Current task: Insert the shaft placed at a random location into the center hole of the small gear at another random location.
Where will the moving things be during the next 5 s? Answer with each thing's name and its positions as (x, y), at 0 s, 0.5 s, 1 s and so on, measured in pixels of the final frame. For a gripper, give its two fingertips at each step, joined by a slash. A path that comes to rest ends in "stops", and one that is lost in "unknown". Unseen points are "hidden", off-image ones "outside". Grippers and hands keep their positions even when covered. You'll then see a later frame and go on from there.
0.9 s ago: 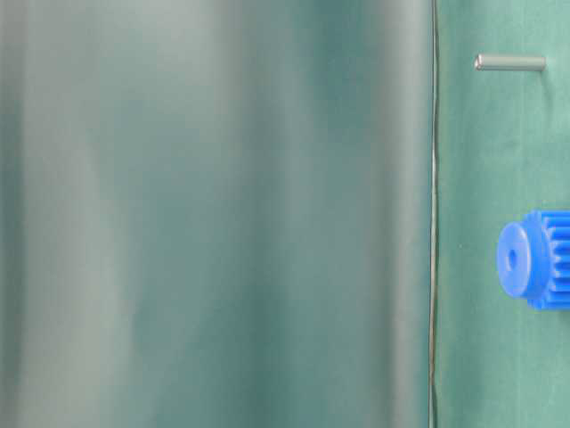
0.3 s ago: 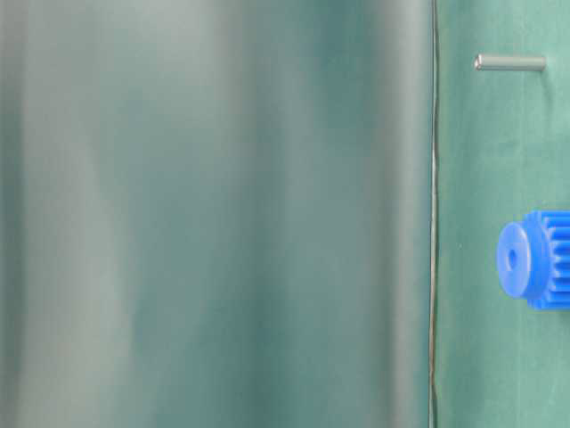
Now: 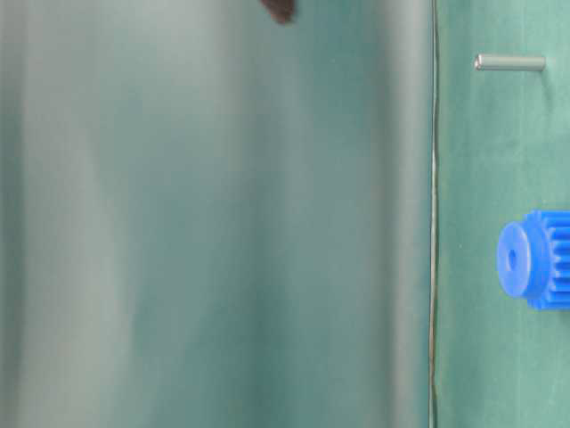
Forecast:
silver metal shaft: (510, 62) (510, 62) (510, 62) (509, 62) (493, 74) (466, 95) (440, 117) (439, 218) (438, 253) (465, 258) (472, 259)
black robot gripper: (287, 20)/(278, 17) (439, 62)/(419, 58) (483, 70)/(458, 62) (476, 67)/(467, 62) (458, 78)/(455, 74) (431, 98)/(428, 94) (403, 118)/(401, 115) (401, 222)/(399, 217) (399, 256)/(397, 252) (426, 263)/(424, 259) (433, 266)/(431, 262)

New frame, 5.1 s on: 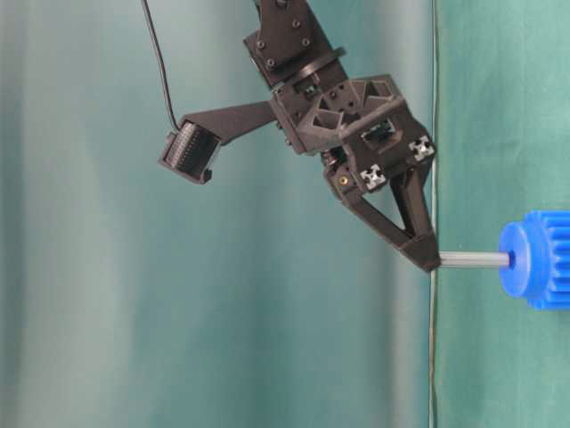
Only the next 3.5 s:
silver metal shaft: (472, 259) (424, 255) (463, 256) (494, 257) (514, 259) (542, 262) stops
black robot gripper: (433, 267)/(431, 262) (384, 259)/(382, 255) (421, 261)/(419, 257) (455, 262)/(453, 257) (474, 266)/(472, 261) (504, 273)/(501, 266) (505, 275)/(502, 267) (499, 277)/(483, 261)

